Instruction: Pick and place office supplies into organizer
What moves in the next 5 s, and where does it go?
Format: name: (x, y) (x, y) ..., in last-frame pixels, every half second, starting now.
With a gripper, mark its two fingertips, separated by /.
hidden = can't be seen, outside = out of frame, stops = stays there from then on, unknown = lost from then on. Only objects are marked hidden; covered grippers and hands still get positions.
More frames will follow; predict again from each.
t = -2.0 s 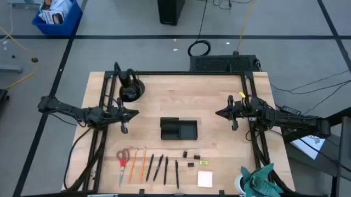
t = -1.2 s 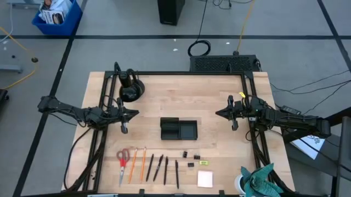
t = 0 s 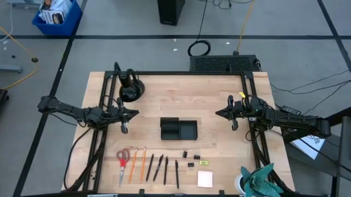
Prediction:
robot's left gripper: (139, 111)/(139, 112) (139, 111)/(139, 112) (139, 111)/(139, 112) (139, 111)/(139, 112) (139, 111)/(139, 111) (139, 112)/(139, 113) (141, 121)/(141, 122) (140, 137)/(141, 138) (137, 157)/(138, 157) (144, 156)/(145, 156) (144, 152)/(149, 155)
robot's right gripper: (216, 114)/(216, 114) (216, 114)/(216, 114) (216, 114)/(216, 114) (216, 114)/(216, 114) (216, 114)/(216, 114) (216, 114)/(216, 114) (219, 109)/(219, 109) (219, 109)/(219, 109) (218, 104)/(218, 103) stops

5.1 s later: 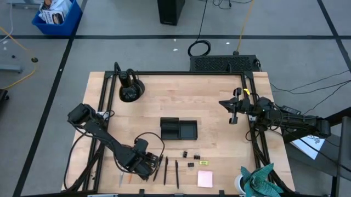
orange pencil: (143, 165) (143, 165) (143, 165) (143, 165) (143, 165) (143, 164) (143, 163) (147, 153) (163, 141) (176, 129) (181, 120)
robot's left gripper: (142, 153)/(150, 155) (142, 154)/(149, 157) (142, 153)/(150, 156) (142, 153)/(150, 156) (143, 154)/(150, 156) (148, 156)/(149, 156) (150, 152)/(151, 153) (152, 146)/(153, 146) (165, 139)/(166, 140) (185, 128)/(185, 129) (185, 116)/(185, 116)

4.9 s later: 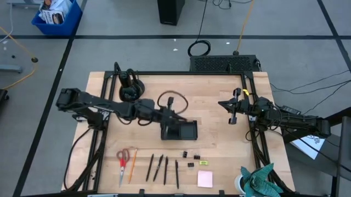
orange pencil: (183, 120) (175, 118) (178, 119) (175, 120) (170, 120) stops
robot's left gripper: (187, 119)/(187, 119) (179, 115)/(179, 116) (182, 117)/(182, 117) (178, 118)/(178, 118) (175, 117)/(175, 117) (174, 119)/(175, 120) (175, 118)/(175, 120) (180, 118)/(181, 123) (151, 134)/(154, 139) (134, 148)/(138, 150) (136, 151)/(140, 153)

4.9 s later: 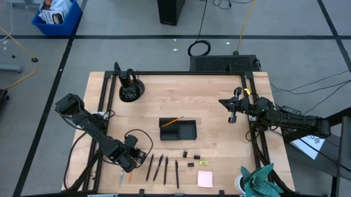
orange pencil: (133, 166) (133, 166) hidden hidden hidden hidden (154, 144) (163, 137) (175, 127) (179, 120) (173, 121)
robot's left gripper: (136, 151)/(141, 153) (133, 154)/(138, 156) (133, 154)/(137, 157) (135, 153)/(138, 155) (146, 155)/(146, 155) (157, 152)/(157, 152) (165, 147)/(165, 147) (180, 127)/(180, 127) (189, 122)/(189, 123) (183, 119)/(183, 119) (176, 117)/(176, 117)

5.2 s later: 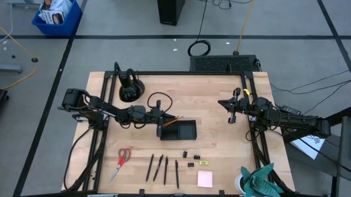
robot's left gripper: (176, 117)/(176, 118) (177, 119)/(177, 120) (178, 119)/(178, 122) (178, 112)/(179, 119) (175, 110)/(177, 117) (165, 135)/(167, 142) (166, 136)/(168, 142) (153, 132)/(153, 133) (145, 134)/(145, 134) (142, 127)/(142, 127) (138, 126)/(138, 126)
robot's right gripper: (218, 102)/(218, 102) (218, 102)/(218, 102) (217, 103)/(217, 103) (217, 103)/(217, 103) (217, 103)/(217, 103) (217, 103)/(217, 103) (216, 107)/(216, 107) (216, 107)/(216, 107) (216, 108)/(216, 107) (215, 115)/(215, 115) (215, 119)/(215, 118)

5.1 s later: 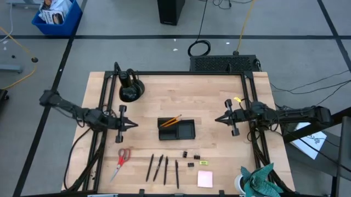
black binder clip: (197, 157) (197, 157) (197, 157) (197, 157) (197, 157) (197, 157) (197, 157) (197, 157) (196, 156) (196, 156) (186, 156)
robot's left gripper: (139, 125)/(139, 126) (140, 126)/(140, 126) (139, 123)/(138, 124) (140, 113)/(140, 114) stops
robot's right gripper: (216, 119)/(216, 119) (212, 125)/(212, 125) (204, 145)/(203, 144) (201, 154)/(198, 147) (198, 156)/(196, 150) (199, 158)/(197, 152) (197, 158)/(196, 152) (196, 160)/(194, 154) (196, 158)/(195, 155) (195, 157)/(195, 157) (185, 156)/(185, 156)

